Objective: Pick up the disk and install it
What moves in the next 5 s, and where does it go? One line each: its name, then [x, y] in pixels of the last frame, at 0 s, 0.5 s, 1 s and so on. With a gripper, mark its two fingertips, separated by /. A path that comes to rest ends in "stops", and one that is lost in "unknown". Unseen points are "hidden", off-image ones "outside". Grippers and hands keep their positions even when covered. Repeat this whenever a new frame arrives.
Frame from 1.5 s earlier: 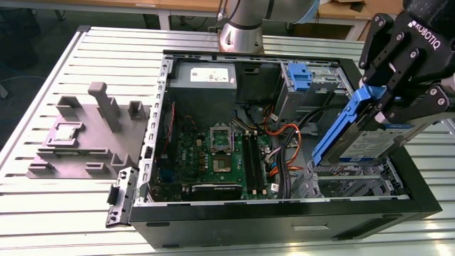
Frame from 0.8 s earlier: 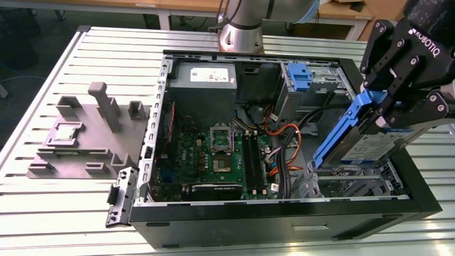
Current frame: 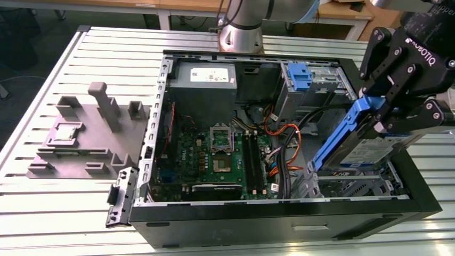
hard disk in blue caddy: [373, 138] [372, 139] [370, 141] [369, 142] [368, 143] [362, 151] [354, 160] [345, 169] [337, 177] stops
black Robotiq gripper: [355, 123]/[360, 137] [354, 125]/[359, 138] [353, 126]/[358, 140] [352, 128]/[357, 142] [351, 130]/[356, 143] [350, 128]/[356, 145] [349, 125]/[357, 146] [348, 123]/[358, 148] [347, 120]/[359, 149] [348, 123]/[357, 145] [349, 127]/[355, 140]

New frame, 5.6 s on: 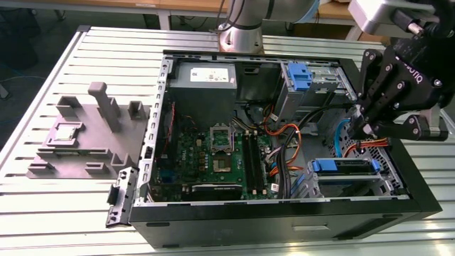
black Robotiq gripper: [349, 133]/[351, 137] [346, 135]/[348, 139] [342, 136]/[344, 140] [339, 138]/[341, 141] [336, 140]/[338, 144] [333, 142]/[335, 146] [332, 144]/[334, 147] [332, 144]/[334, 147] [334, 144]/[336, 148] [338, 145]/[340, 148] [344, 145]/[346, 149]

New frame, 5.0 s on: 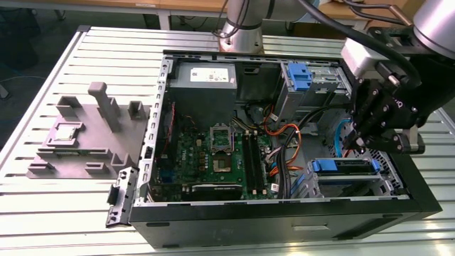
black Robotiq gripper: [344, 145]/[346, 149] [350, 144]/[352, 148] [357, 142]/[359, 145] [364, 139]/[366, 142] [364, 139]/[367, 142] [364, 138]/[367, 142] [365, 138]/[368, 141] [365, 137]/[368, 140] [367, 137]/[370, 140] stops

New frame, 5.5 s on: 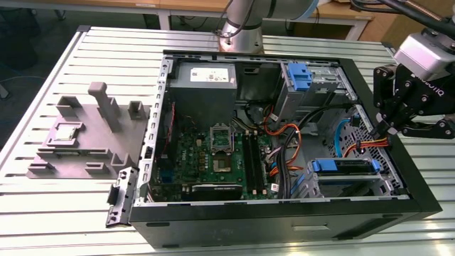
black Robotiq gripper: [370, 134]/[373, 138] [369, 134]/[373, 138] [369, 134]/[373, 139] [369, 134]/[374, 139] [369, 134]/[374, 139] [369, 134]/[375, 140] [368, 133]/[378, 141] [367, 132]/[380, 142] [366, 132]/[383, 142] stops

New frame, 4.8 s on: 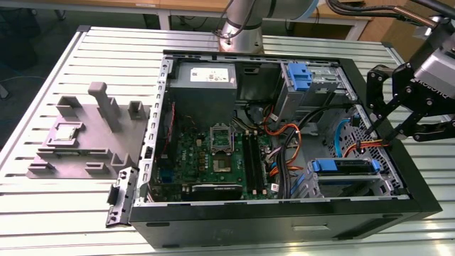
black Robotiq gripper: [365, 133]/[383, 142] [372, 133]/[389, 142] [378, 132]/[393, 142] [379, 133]/[394, 142] [380, 133]/[395, 142] [382, 134]/[397, 143] [382, 135]/[397, 143] [381, 136]/[395, 144] stops

